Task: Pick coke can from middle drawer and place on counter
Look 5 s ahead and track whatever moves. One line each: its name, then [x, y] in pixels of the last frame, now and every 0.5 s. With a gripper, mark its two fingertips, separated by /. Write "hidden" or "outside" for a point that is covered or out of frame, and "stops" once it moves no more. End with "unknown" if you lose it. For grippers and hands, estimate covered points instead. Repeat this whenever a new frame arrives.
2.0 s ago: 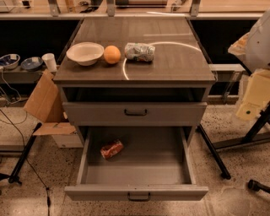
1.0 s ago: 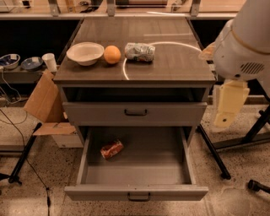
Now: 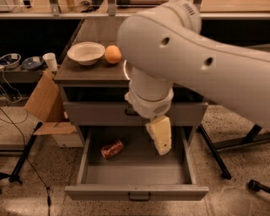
robot gripper with yellow fingers: [164, 154]/[126, 98] [146, 156]/[113, 106] [138, 157]/[106, 111] [131, 155]/[101, 113] [119, 152]/[90, 115] [109, 154]/[75, 123] [104, 156]/[70, 128] [105, 155]/[72, 129] [111, 157]/[80, 132] [115, 159]/[88, 135] [118, 160]/[92, 137]

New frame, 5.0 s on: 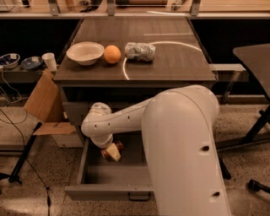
red coke can: [112, 149] [112, 150] [112, 151] [112, 151] [112, 151] [113, 152] [114, 153] [114, 154] [115, 154] [117, 154] [119, 152]
robot gripper with yellow fingers: [118, 160]/[92, 137] [119, 161]/[95, 139] [120, 164]/[98, 142] [120, 164]/[99, 142] [119, 164]/[99, 143] [118, 163]/[102, 144] [115, 159]/[107, 148] [115, 161]/[107, 149] [117, 162]/[109, 150] [119, 162]/[110, 149] [121, 161]/[112, 148]

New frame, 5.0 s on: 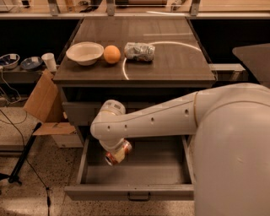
red coke can: [119, 152] [120, 141] [126, 126] [133, 109] [139, 93] [144, 77] [149, 66] [149, 65] [149, 63] [148, 63] [146, 62]
robot gripper with yellow fingers: [121, 161]/[112, 148] [123, 150]/[114, 136] [129, 135]/[120, 120] [136, 118]/[126, 103] [141, 102]/[131, 86] [147, 86]/[136, 69] [150, 76]/[141, 59] [149, 74]/[142, 58] [148, 73]/[143, 57] [147, 73]/[142, 56] [146, 72]/[141, 55]

